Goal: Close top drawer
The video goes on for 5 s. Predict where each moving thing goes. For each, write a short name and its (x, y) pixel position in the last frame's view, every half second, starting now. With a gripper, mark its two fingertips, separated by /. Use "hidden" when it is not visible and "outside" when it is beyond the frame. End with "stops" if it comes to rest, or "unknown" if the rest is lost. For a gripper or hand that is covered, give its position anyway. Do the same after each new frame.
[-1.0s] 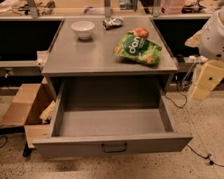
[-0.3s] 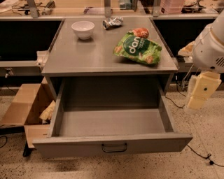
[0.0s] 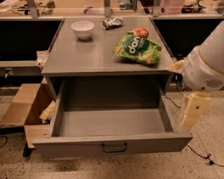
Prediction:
grey top drawer: (112, 115) (112, 115) (112, 115) (112, 115) (112, 112) (112, 109) (112, 107) (112, 104) (112, 96) (112, 94) (112, 94)
robot gripper with yellow fingers: (168, 69)/(183, 129) (157, 107)/(169, 143) (158, 144)/(160, 153) (158, 157)/(158, 167) (152, 155)/(152, 164) (146, 149)/(145, 157) (143, 145)/(142, 152) (139, 138)/(139, 145) (138, 135)/(138, 142) (134, 120)/(133, 126) (135, 116)/(134, 122)

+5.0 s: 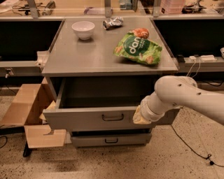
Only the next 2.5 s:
grey top drawer: (112, 94) (111, 91) (111, 88) (111, 85) (111, 81) (111, 79)
robot gripper with yellow fingers: (135, 116)/(134, 122) (137, 109)/(136, 115) (139, 105)/(139, 111) (142, 101)/(142, 106) (145, 96)/(145, 101) (147, 93)/(147, 98)

